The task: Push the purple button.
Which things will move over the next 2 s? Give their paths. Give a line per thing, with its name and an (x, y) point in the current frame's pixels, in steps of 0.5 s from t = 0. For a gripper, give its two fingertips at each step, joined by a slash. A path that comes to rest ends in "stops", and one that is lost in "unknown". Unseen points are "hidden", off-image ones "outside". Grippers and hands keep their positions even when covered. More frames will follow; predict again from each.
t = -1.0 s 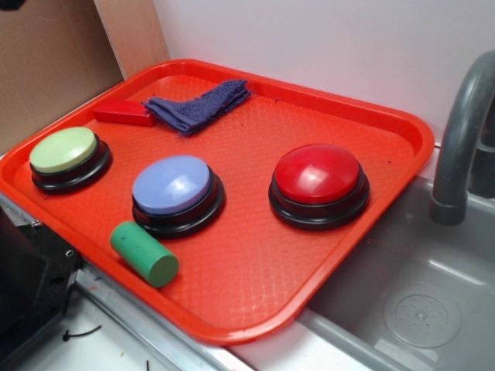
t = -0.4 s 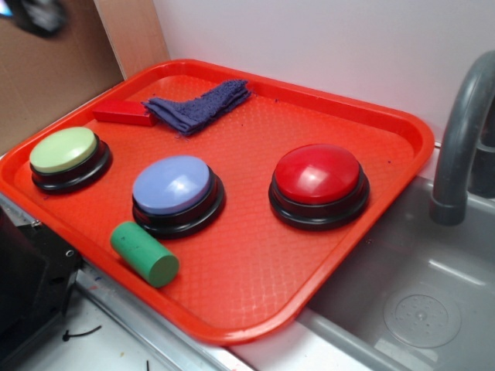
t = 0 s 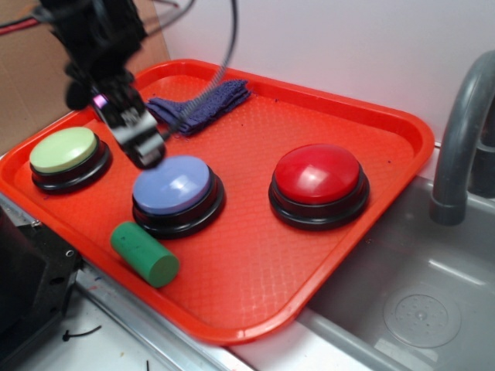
robot's right gripper: (126, 122)/(156, 154) (150, 165)/(176, 199) (158, 167)/(184, 201) (147, 125)/(175, 156) (141, 102)/(171, 132)

